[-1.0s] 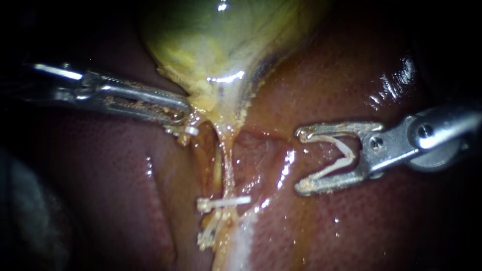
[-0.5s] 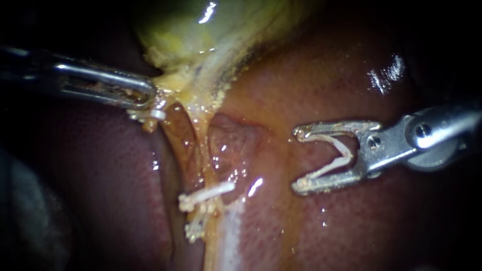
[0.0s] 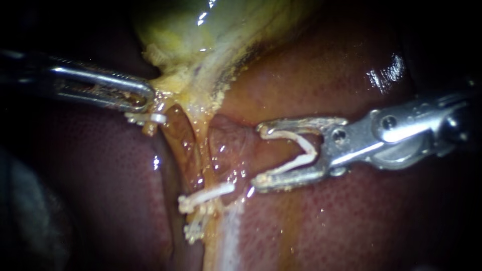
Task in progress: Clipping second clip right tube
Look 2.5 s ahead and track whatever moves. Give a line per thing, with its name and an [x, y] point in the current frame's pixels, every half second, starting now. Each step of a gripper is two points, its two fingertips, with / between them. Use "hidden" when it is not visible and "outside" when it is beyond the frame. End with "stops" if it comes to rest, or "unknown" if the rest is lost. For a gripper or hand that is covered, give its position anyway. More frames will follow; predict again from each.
white surgical clip: [288, 155] [240, 161] [222, 178] [205, 195] [196, 196] [191, 191]
thin tissue tube: [206, 168] [206, 168] [203, 171] [200, 173] [197, 175] [195, 175]
right gripper: [258, 129]/[253, 183] [214, 140]/[205, 184] [193, 158]/[186, 204] [171, 176]/[167, 223] [161, 187]/[157, 216] [155, 189]/[153, 203]

